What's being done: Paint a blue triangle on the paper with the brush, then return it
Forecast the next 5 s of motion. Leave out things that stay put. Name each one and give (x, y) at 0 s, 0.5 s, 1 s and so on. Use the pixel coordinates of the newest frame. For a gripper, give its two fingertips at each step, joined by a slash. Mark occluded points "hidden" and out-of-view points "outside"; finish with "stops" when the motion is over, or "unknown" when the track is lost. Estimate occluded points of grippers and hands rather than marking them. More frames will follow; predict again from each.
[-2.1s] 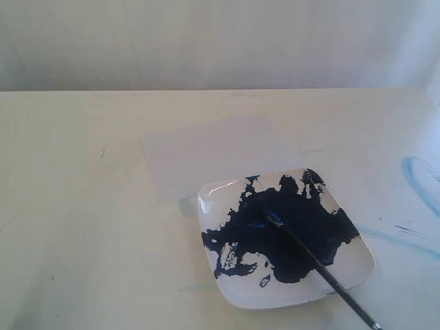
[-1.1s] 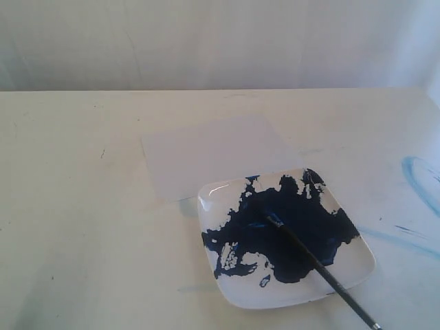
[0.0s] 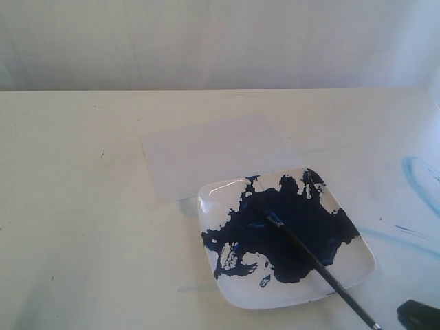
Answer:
black paintbrush: (327, 276) (327, 276) (327, 276) (332, 274) (351, 256) (357, 241) (357, 230) (354, 220) stops
robot's right gripper: (399, 316)/(399, 316) (416, 229)/(416, 229) (345, 310)/(345, 310) (344, 320)/(344, 320) (380, 294)/(380, 294) (391, 268)/(391, 268) (387, 250)/(387, 250) (389, 223)/(389, 223) (415, 187)/(415, 187) (388, 214)/(388, 215) (370, 190)/(385, 214)

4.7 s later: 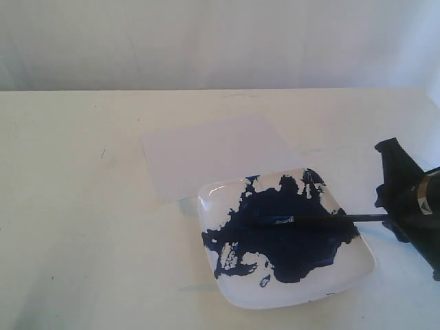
black paintbrush: (353, 218) (352, 219) (351, 220) (350, 221) (350, 222) (350, 212) (356, 170) (343, 99) (313, 82) (310, 96) (321, 100)
robot's right gripper: (379, 203)/(386, 219) (369, 200)/(381, 225) (361, 212)/(368, 237) (357, 211)/(363, 233) (359, 218)/(361, 226) (357, 215)/(359, 223) (370, 175)/(372, 183) (348, 51)/(354, 57) (295, 53)/(303, 52) (303, 96)/(310, 93) (304, 100)/(311, 97)

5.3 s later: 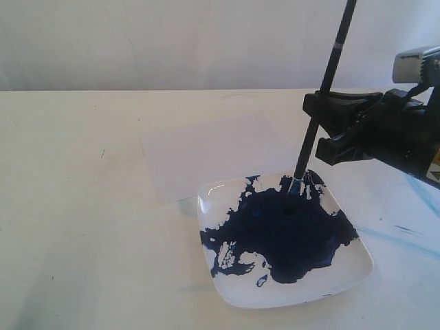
black paintbrush: (321, 100) (323, 101) (322, 110) (318, 113) (316, 102) (313, 98) (315, 99) (318, 100) (317, 97) (305, 76) (293, 55)
robot's left gripper: outside outside outside outside outside outside outside (55, 187)/(57, 188) (84, 194)/(85, 195) (153, 137)/(154, 137) (152, 147)/(154, 147)
robot's right gripper: (304, 100)/(311, 97) (304, 100)/(311, 97) (305, 107)/(312, 105) (296, 101)/(303, 99) (297, 103)/(304, 101) (294, 94)/(301, 92) (296, 87)/(303, 85) (300, 100)/(307, 98) (300, 104)/(307, 102) (300, 96)/(307, 94) (291, 57)/(298, 55)

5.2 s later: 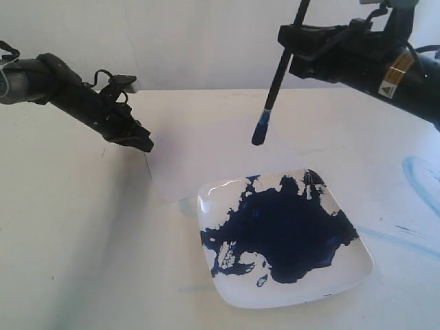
black paintbrush: (289, 47) (255, 47) (221, 47) (229, 41) (235, 40) (242, 34) (249, 27) (256, 19) (269, 15) (269, 6) (273, 2)
robot's left gripper: (152, 150)/(154, 150) (157, 153)/(158, 153) (157, 153)/(158, 153) (157, 154)/(159, 155) (158, 155)/(159, 156) (158, 156)/(160, 156) (159, 157)/(160, 157) (160, 160)/(162, 160) (158, 150)/(159, 150) (143, 127)/(145, 127) (139, 121)/(141, 121)
robot's right gripper: (279, 32)/(286, 31) (232, 23)/(237, 22) (211, 40)/(215, 37) (225, 22)/(229, 21) (229, 32)/(231, 31) (226, 39)/(229, 37) (240, 24)/(243, 22) (246, 7)/(249, 7) outside outside outside

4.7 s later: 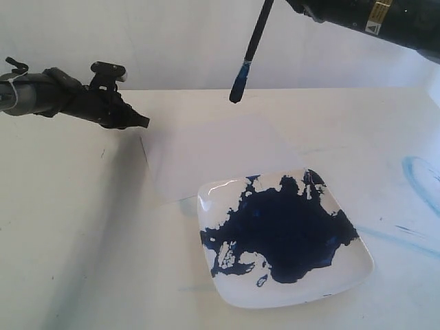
black paintbrush: (269, 2) (276, 1) (288, 14) (270, 36) (252, 58) (256, 61) (262, 65) (271, 64) (281, 63) (277, 46) (268, 44)
robot's left gripper: (140, 123)/(142, 123) (139, 121)/(141, 121) (149, 134)/(150, 134) (166, 132)/(167, 132) (175, 161)/(176, 161) stops
robot's right gripper: outside outside outside/(288, 1) (251, 29)/(256, 30) (246, 44)/(251, 43) (250, 49)/(256, 49) (256, 55)/(262, 55) (264, 57)/(270, 56) (274, 57)/(280, 57) (280, 44)/(286, 44) (251, 38)/(257, 38)

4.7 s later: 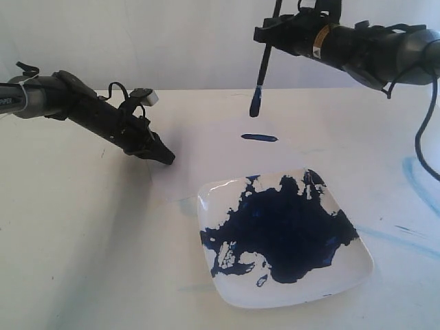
black paintbrush: (271, 36) (265, 50) (260, 64) (261, 65) (263, 66) (264, 67) (265, 68) (265, 70) (260, 69) (258, 64) (271, 62)
robot's right gripper: (265, 24)/(271, 24) (250, 44)/(256, 44) (255, 53)/(260, 54) (256, 58)/(261, 58) (256, 57)/(262, 58) (256, 57)/(262, 57) (257, 61)/(262, 61) (256, 67)/(262, 67) (255, 64)/(261, 64) (253, 42)/(257, 39) (270, 54)/(272, 52)

